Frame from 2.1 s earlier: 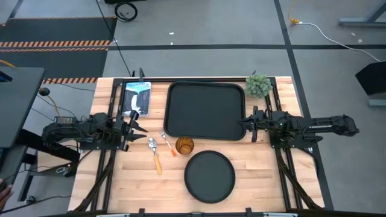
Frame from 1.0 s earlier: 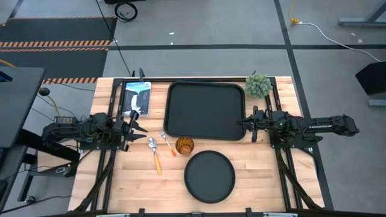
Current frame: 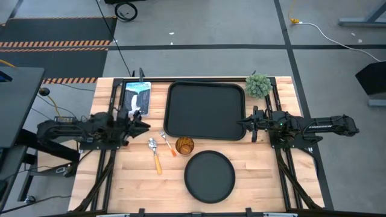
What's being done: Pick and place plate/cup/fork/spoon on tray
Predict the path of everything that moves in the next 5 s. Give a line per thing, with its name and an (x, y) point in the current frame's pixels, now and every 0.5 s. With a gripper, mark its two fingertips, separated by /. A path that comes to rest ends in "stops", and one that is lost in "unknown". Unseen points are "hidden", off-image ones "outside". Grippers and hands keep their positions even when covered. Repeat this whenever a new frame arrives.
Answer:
amber cup: (185, 146) (185, 146) (185, 146) (185, 146) (185, 146) (184, 145) (187, 141) (197, 128) (209, 111) (219, 97) (220, 98)
left gripper: (151, 126)/(150, 130) (163, 133)/(161, 139) (176, 134)/(176, 141) (183, 133)/(181, 141) (182, 135)/(180, 143) (182, 137)/(181, 143) (184, 134)/(184, 137) (194, 122)/(193, 125) (206, 106)/(206, 108) (216, 92)/(217, 96) (216, 90)/(217, 97)

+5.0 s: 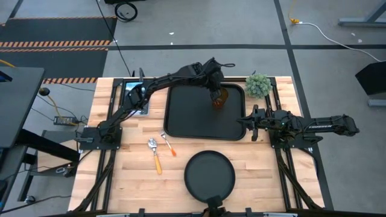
amber cup: (220, 98) (220, 98) (221, 97) (226, 98) (228, 96) (231, 92) (232, 89) stops
left gripper: (216, 90)/(217, 97) (210, 91)/(211, 99) (217, 96)/(218, 104) (222, 98)/(222, 106) (224, 96)/(225, 105) (227, 94)/(228, 102) (228, 92)/(229, 100) (225, 94)/(225, 102) (220, 99)/(220, 108) (198, 142)/(195, 151) (180, 155)/(176, 163)

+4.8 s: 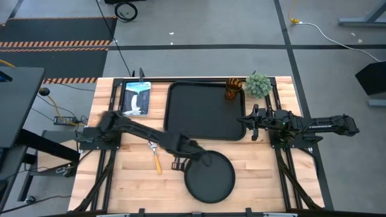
round black plate: (209, 177) (209, 177) (209, 177) (209, 177) (209, 177) (209, 175) (209, 173) (209, 164) (211, 132) (215, 119) (216, 117)
left gripper: (187, 155)/(182, 163) (170, 154)/(166, 162) (172, 157)/(167, 164) (178, 161)/(173, 168) (188, 164)/(183, 172) (188, 162)/(184, 168) (188, 160)/(184, 164) (189, 151)/(186, 153) (195, 118)/(193, 121) (201, 104)/(199, 107) (199, 100)/(196, 104)

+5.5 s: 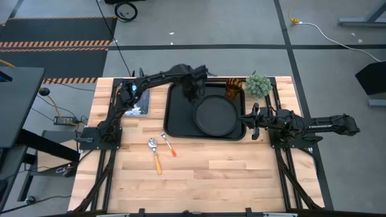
fork with orange handle: (168, 143) (168, 143) (168, 143) (168, 143) hidden (168, 143) (168, 144) (167, 146) (164, 146) (176, 129) (189, 112)
left gripper: (198, 96)/(192, 102) (194, 114)/(188, 120) (189, 132)/(183, 137) (177, 145)/(170, 148) (175, 145)/(167, 148) (171, 141)/(163, 144) (172, 143)/(162, 144) (170, 143)/(162, 144) (165, 141)/(163, 141) (178, 125)/(176, 125) (191, 108)/(188, 108)

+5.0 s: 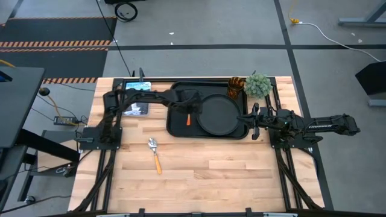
spoon with yellow-orange handle: (155, 156) (155, 156) (155, 156) (155, 156) (155, 156) (155, 156) (155, 156) (156, 152) (165, 132) (182, 107) (180, 110)
left gripper: (191, 108)/(188, 108) (187, 119)/(183, 118) (182, 132)/(176, 131) (176, 142)/(168, 141) (166, 147)/(158, 147) (157, 152)/(148, 153) (157, 154)/(151, 155) (157, 151)/(154, 152) (167, 131)/(164, 131) (183, 106)/(180, 106) (183, 108)/(178, 108)

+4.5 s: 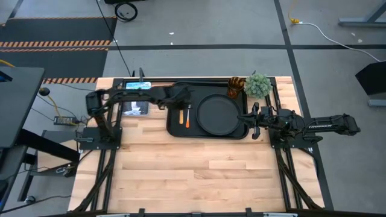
left gripper: (183, 106)/(180, 106) (183, 108)/(178, 108) (185, 104)/(177, 104) (199, 107)/(194, 112) (217, 117)/(215, 124) (214, 127)/(214, 134) (194, 135)/(194, 143) (172, 139)/(171, 146) (157, 138)/(156, 144) (153, 135)/(151, 141) (151, 134)/(150, 140)

